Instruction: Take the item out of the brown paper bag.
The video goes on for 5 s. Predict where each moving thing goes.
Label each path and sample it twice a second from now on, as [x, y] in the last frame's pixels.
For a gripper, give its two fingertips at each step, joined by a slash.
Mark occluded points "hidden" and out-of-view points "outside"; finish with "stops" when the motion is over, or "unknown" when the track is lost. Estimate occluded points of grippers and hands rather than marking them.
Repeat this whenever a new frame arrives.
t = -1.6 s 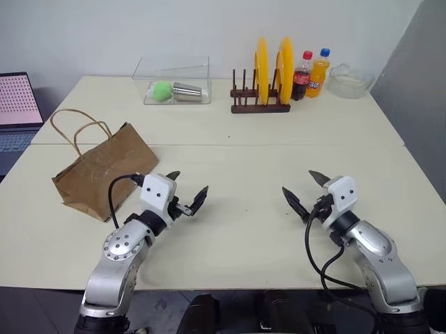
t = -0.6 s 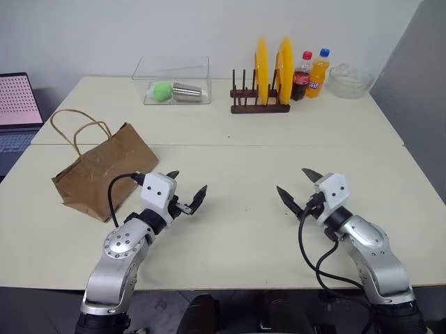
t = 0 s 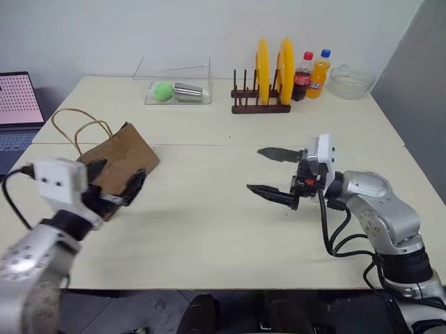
brown paper bag: [105, 171] [105, 171] [105, 171] [108, 170] [138, 158] [206, 146] [237, 146] [244, 144] [245, 142] [244, 142] [239, 142]
left gripper: [107, 160]/[144, 169] [104, 160]/[130, 166] [101, 159]/[115, 163] [105, 159]/[107, 161] [129, 141]/[130, 143] [201, 128]/[202, 131] [236, 128]/[238, 133] [243, 119]/[246, 135] [237, 111]/[242, 132] [217, 103]/[226, 122] [187, 109]/[202, 129]
right gripper: [257, 151]/[247, 186] [247, 157]/[243, 196] [237, 163]/[239, 206] [232, 168]/[237, 212] [243, 169]/[242, 210] [279, 161]/[260, 192] [305, 164]/[275, 187] [311, 166]/[280, 187] [310, 164]/[280, 185] [303, 159]/[275, 182] [295, 134]/[274, 155]

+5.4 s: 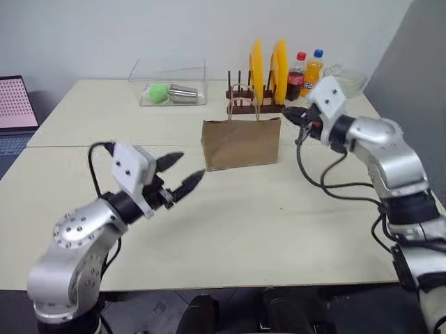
brown paper bag: [241, 142] [241, 142] [245, 164] [251, 183] [253, 180] [254, 179] [254, 174] [255, 165] [256, 161] stops
left gripper: [184, 153]/[206, 170] [201, 169]/[222, 187] [203, 174]/[222, 196] [207, 178]/[223, 208] [238, 192]/[239, 227] [264, 202]/[256, 231] [276, 196]/[271, 209] [276, 175]/[275, 177] [275, 169]/[274, 171] [274, 169]/[273, 171] [274, 158]/[273, 160]
right gripper: [284, 109]/[282, 111] [264, 111]/[265, 119] [263, 138]/[263, 143] [259, 154]/[258, 157] [276, 192]/[268, 218] [286, 213]/[273, 247] [287, 223]/[273, 258] [272, 219]/[262, 257] [265, 204]/[257, 244] [269, 204]/[263, 236] [260, 208]/[258, 221]

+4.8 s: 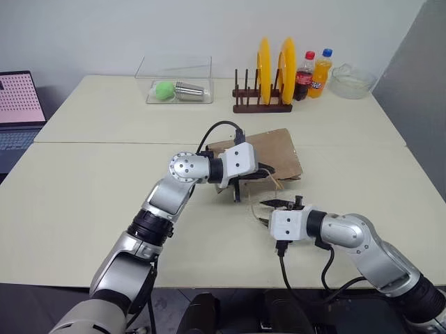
brown paper bag: [256, 161] [258, 161] [256, 157] [251, 151] [248, 152] [246, 163] [247, 165] [246, 163] [245, 162] [246, 160] [247, 156]
white labeled jar: hidden hidden hidden [249, 165] [249, 165] [248, 167] [248, 167] [248, 168] [247, 169] [242, 162] [277, 115]
left gripper: [275, 169]/[274, 171] [273, 141]/[272, 143] [266, 110]/[266, 113] [257, 78]/[257, 80] [260, 78]/[260, 80] [264, 94]/[264, 97] [265, 98]/[265, 101] [267, 95]/[266, 98] [264, 96]/[264, 99] [253, 101]/[252, 104] [248, 103]/[247, 106]
right gripper: [260, 202]/[259, 219] [259, 217]/[258, 224] [259, 224]/[258, 227] [260, 226]/[259, 228] [260, 222]/[258, 231] [261, 196]/[257, 212] [254, 169]/[251, 186] [248, 162]/[248, 184] [245, 160]/[245, 182] [240, 151]/[240, 174] [277, 102]/[270, 134]

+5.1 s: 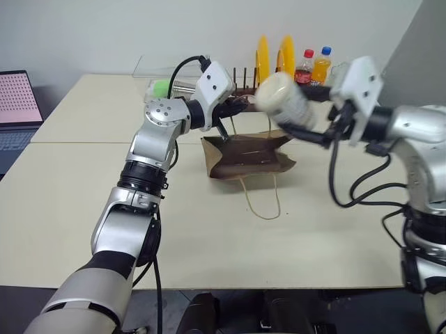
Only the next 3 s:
brown paper bag: [247, 155] [244, 155] [244, 154] [245, 154] [245, 145] stops
white labeled jar: [286, 104] [313, 147] [317, 158] stops
left gripper: [247, 103]/[247, 106] [248, 101]/[247, 104] [248, 102]/[247, 104] [247, 102]/[247, 105] [238, 75]/[250, 96] [213, 80]/[229, 111] [169, 147]/[199, 162]
right gripper: [287, 90]/[278, 125] [314, 137]/[310, 161] [322, 139]/[318, 165] [326, 130]/[319, 161] [303, 156]/[276, 182] [300, 145]/[271, 170] [312, 152]/[279, 169]

